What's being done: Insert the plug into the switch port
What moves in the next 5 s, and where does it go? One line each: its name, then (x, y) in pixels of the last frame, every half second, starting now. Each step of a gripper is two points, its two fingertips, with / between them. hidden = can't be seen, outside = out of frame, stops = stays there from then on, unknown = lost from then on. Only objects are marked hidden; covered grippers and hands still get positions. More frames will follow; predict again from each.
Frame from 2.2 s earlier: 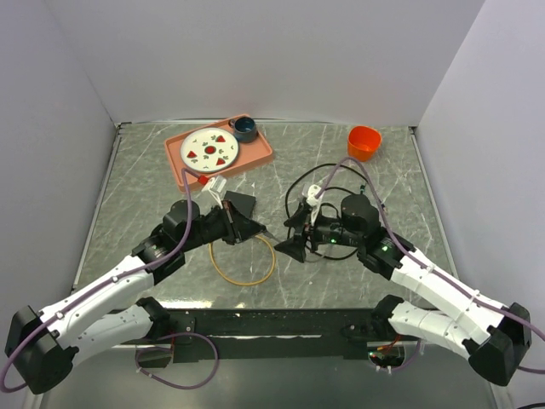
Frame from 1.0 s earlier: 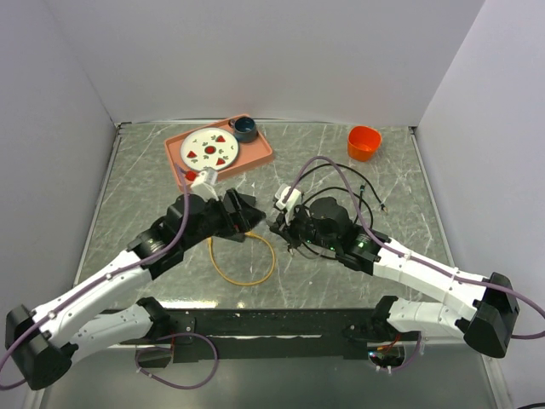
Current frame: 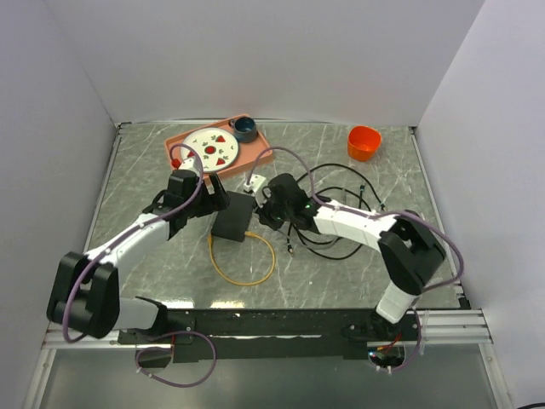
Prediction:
robot's left gripper: (206, 207)/(230, 199) (214, 217)/(235, 209) (220, 214)/(239, 207) (222, 213)/(240, 207) (223, 212)/(240, 206) (223, 211)/(241, 206) stops

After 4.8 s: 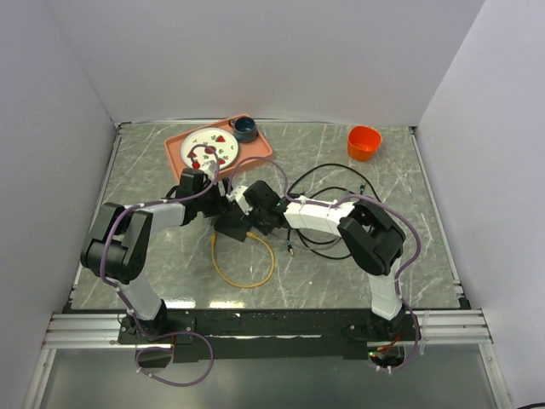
black network switch: (236, 219) (237, 220) (238, 222) (240, 225) (242, 228) (246, 231) (250, 232) (247, 233) (242, 234) stops
yellow cable: (244, 262) (244, 263) (244, 264) (246, 266) (248, 269) (251, 271) (255, 272) (255, 273) (256, 272) (259, 269) (264, 271)
grey cable: (305, 227) (306, 228) (307, 230) (309, 231) (311, 233) (314, 234) (317, 234) (317, 234) (316, 232) (317, 227) (321, 227)
robot's left gripper: (225, 211)/(244, 206) (227, 211)/(245, 207) (229, 215)/(247, 211) (231, 219)/(249, 215) (235, 221)/(253, 217) (239, 225)/(257, 220) (242, 225)/(260, 221) (243, 225)/(262, 220) (230, 235)/(253, 229) (223, 238)/(247, 230) (226, 241)/(249, 234)
robot's right gripper: (260, 229)/(261, 228) (260, 229)/(261, 228) (261, 232)/(262, 231) (263, 236)/(264, 235) (266, 237)/(266, 236) (269, 240)/(270, 239) (271, 240)/(272, 239) (271, 240)/(272, 239) (263, 240)/(264, 239) (252, 232)/(263, 220) (248, 227)/(261, 213)

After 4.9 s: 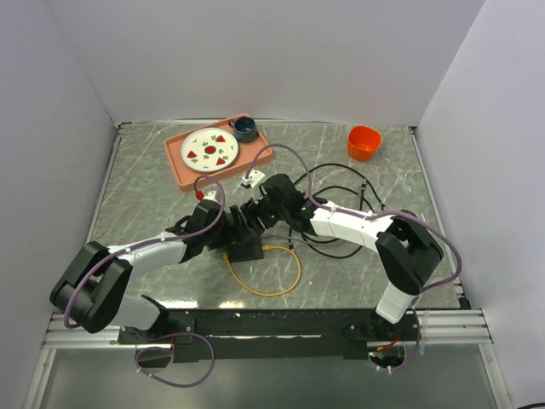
black cable: (329, 222) (329, 222) (329, 222) (329, 222) (343, 204) (357, 186) (359, 202) (342, 230) (339, 237) stops
robot's left gripper: (227, 241)/(250, 233) (220, 233)/(244, 227) (219, 230)/(243, 224) (219, 230)/(243, 225) (219, 230)/(243, 224) (217, 230)/(241, 224) (224, 224)/(246, 222) (244, 214)/(255, 221) (260, 209)/(270, 215) (274, 207)/(281, 211) (280, 207)/(280, 207)
robot's right gripper: (248, 225)/(261, 211) (266, 219)/(282, 209) (294, 198)/(303, 196) (297, 206)/(304, 205) (304, 185)/(304, 185) (372, 115)/(372, 115) (388, 134)/(388, 134) (306, 209)/(306, 209) (292, 226)/(292, 226) (291, 226)/(291, 226) (287, 231)/(293, 224)

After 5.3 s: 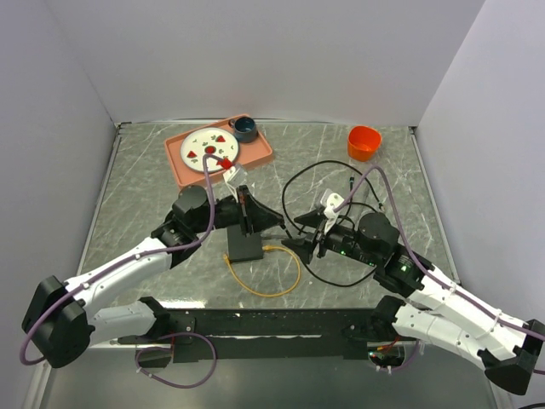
black network switch: (244, 236) (244, 236) (244, 236) (244, 236) (244, 236) (244, 236) (244, 236) (245, 236) (258, 233) stops
black cable: (339, 244) (339, 251) (339, 255) (339, 255) (339, 254) (339, 254) (340, 252) (341, 251) stops
robot's left gripper: (283, 218)/(283, 218) (280, 233)/(280, 234) (282, 237)/(282, 237) (283, 238)/(283, 239) (282, 238)/(282, 238) (268, 211)/(281, 234) (208, 203)/(229, 196) (225, 220)/(243, 212) (251, 210)/(267, 204) (254, 204)/(271, 201) (250, 212)/(267, 210)
robot's right gripper: (282, 241)/(293, 220) (284, 249)/(287, 230) (281, 248)/(281, 239) (280, 244)/(281, 241) (280, 243)/(280, 241) (284, 235)/(285, 232) (286, 226)/(288, 224) (286, 224)/(287, 222) (287, 224)/(288, 223) (294, 228)/(296, 226) (291, 232)/(292, 230)

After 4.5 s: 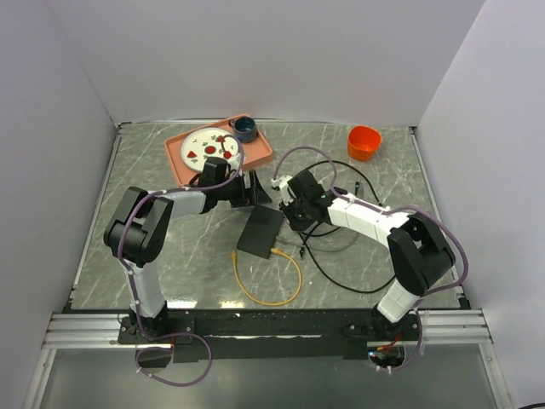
robot's left gripper: (255, 203)/(271, 201) (251, 212)/(268, 210) (250, 215)/(266, 213) (247, 217)/(264, 214) (242, 219)/(255, 215) (245, 220)/(256, 218) (248, 221)/(257, 219) (250, 220)/(258, 219) (254, 220)/(262, 219) (253, 223)/(262, 222) (245, 229)/(261, 226)
robot's right gripper: (294, 228)/(295, 226) (291, 231)/(293, 229) (289, 233)/(291, 232) (286, 234)/(288, 232) (283, 236)/(284, 234) (281, 236)/(282, 234) (281, 239)/(283, 237) (281, 239)/(282, 237) (281, 239)/(282, 237) stops

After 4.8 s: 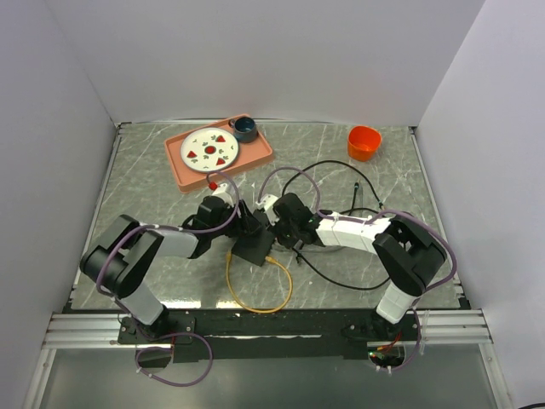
black cable: (329, 197) (329, 197) (329, 197) (328, 197) (326, 196) (324, 195) (332, 180) (325, 174) (277, 224) (263, 262) (263, 262)
robot's left gripper: (248, 227)/(262, 225) (237, 234)/(257, 229) (231, 237)/(253, 232) (227, 232)/(250, 228) (226, 234)/(249, 231) (227, 234)/(250, 232) (227, 233)/(249, 231) (225, 230)/(248, 228) (226, 209)/(244, 213) (237, 206)/(252, 208) (244, 207)/(253, 208)
robot's right gripper: (279, 241)/(280, 239) (270, 238)/(274, 233) (270, 220)/(290, 206) (318, 191)/(342, 190) (337, 194)/(359, 198) (343, 196)/(350, 198) (344, 190)/(344, 190) (360, 114)/(360, 114) (287, 215)/(287, 215) (272, 234)/(272, 234) (272, 234)/(272, 234)

